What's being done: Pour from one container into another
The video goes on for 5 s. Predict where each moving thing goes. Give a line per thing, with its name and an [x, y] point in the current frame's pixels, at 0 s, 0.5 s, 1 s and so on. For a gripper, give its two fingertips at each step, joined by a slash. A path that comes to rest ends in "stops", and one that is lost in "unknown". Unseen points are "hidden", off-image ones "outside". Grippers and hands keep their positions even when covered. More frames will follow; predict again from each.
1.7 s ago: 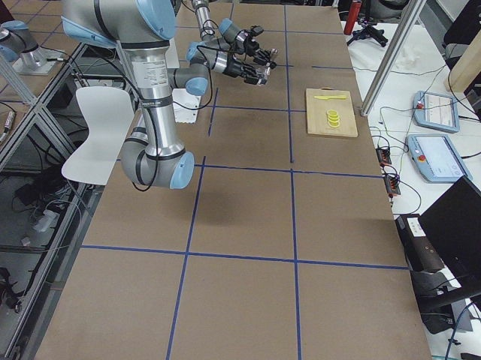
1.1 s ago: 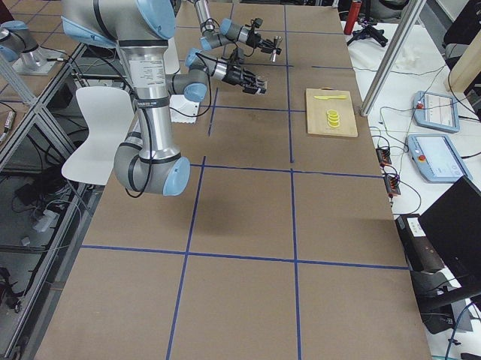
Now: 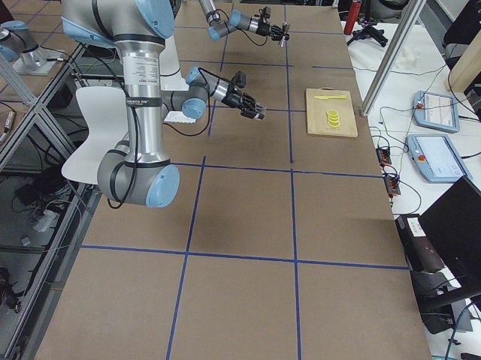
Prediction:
clear glass cup: [259, 112] [259, 119] [258, 128] [257, 136] [257, 139] stops
steel jigger: [284, 34] [285, 30] [283, 30] [280, 29] [276, 35] [271, 40] [266, 45] [261, 49] stops
robot's left gripper: [285, 41]/[286, 43] [286, 36]/[287, 38] [283, 34]/[284, 36] [279, 35]/[281, 36] [275, 39]/[277, 40] [269, 46]/[271, 47] [263, 50]/[265, 51] [261, 53]/[263, 54] [260, 53]/[263, 55] [258, 52]/[264, 56] [255, 51]/[264, 58]
robot's right gripper: [263, 112]/[264, 118] [263, 120]/[264, 126] [263, 133]/[261, 140] [262, 136]/[261, 143] [262, 137]/[260, 144] [262, 141]/[259, 148] stops

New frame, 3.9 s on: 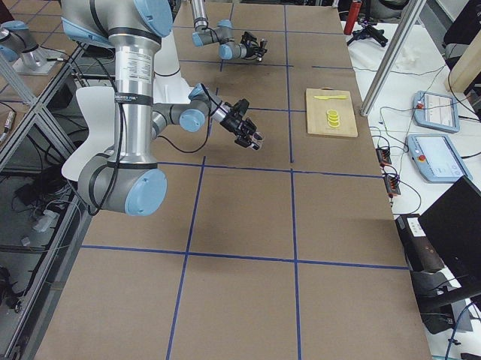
clear glass cup: [256, 141] [256, 141] [256, 142] [255, 143] [251, 146] [249, 151] [247, 156] [245, 162] [243, 166] [242, 168] [240, 170]
robot's left gripper: [261, 53]/[263, 55] [259, 52]/[264, 56] [256, 51]/[264, 58] [249, 52]/[258, 59] [242, 52]/[250, 61] [241, 51]/[249, 59] [239, 46]/[247, 56] [241, 42]/[247, 52] [248, 36]/[255, 46] [252, 32]/[258, 42] [253, 31]/[259, 41]
robot's right gripper: [261, 142]/[259, 149] [261, 141]/[258, 149] [261, 142]/[258, 149] [260, 143]/[258, 150] [256, 145]/[254, 153] [254, 150]/[251, 157] [255, 157]/[252, 165] [252, 164]/[249, 171] [249, 165]/[247, 172] [249, 165]/[246, 172] [248, 162]/[243, 174]

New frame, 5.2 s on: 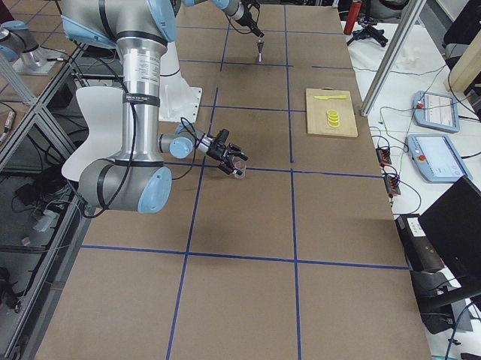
robot's left gripper: [253, 31]/[259, 41] [253, 31]/[259, 41] [253, 31]/[259, 41] [253, 32]/[259, 42] [253, 32]/[259, 42] [253, 31]/[259, 42] [254, 32]/[259, 43] [260, 30]/[262, 42] [273, 26]/[271, 38] [293, 12]/[288, 24] outside/[297, 6]
robot's right gripper: [247, 161]/[242, 174] [247, 160]/[242, 173] [247, 161]/[242, 175] [246, 164]/[241, 177] [245, 162]/[239, 175] [241, 156]/[235, 169] [241, 150]/[235, 162] [245, 142]/[241, 155] [254, 141]/[254, 157] [265, 153]/[270, 171] [265, 174]/[274, 193]

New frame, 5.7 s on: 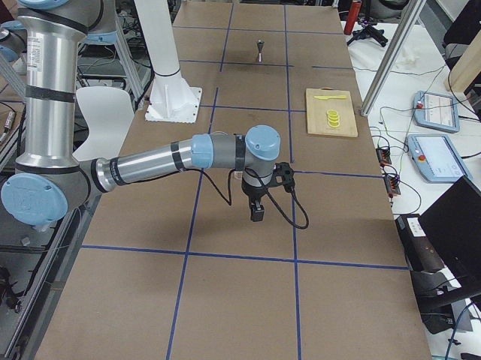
robot's left gripper: outside/[275, 5] [275, 0]/[270, 7] outside/[267, 6] outside/[273, 3] stops
robot's right gripper: [249, 194]/[254, 218] [248, 199]/[253, 223] [246, 208]/[248, 234] [242, 215]/[242, 241] [240, 222]/[239, 249] [244, 229]/[243, 257] [244, 234]/[243, 262] stops

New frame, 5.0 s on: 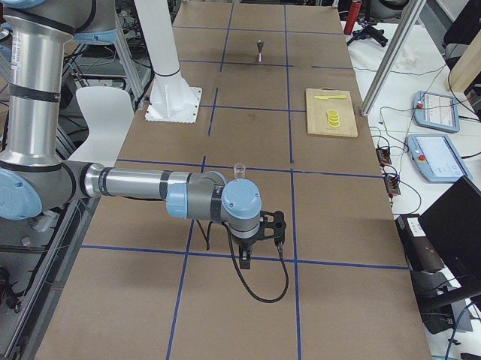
robot's right gripper: [247, 233]/[246, 262] [247, 233]/[246, 261] [247, 233]/[246, 262] [246, 233]/[246, 261] [247, 231]/[247, 259] [257, 223]/[258, 250] [261, 221]/[262, 248] stops

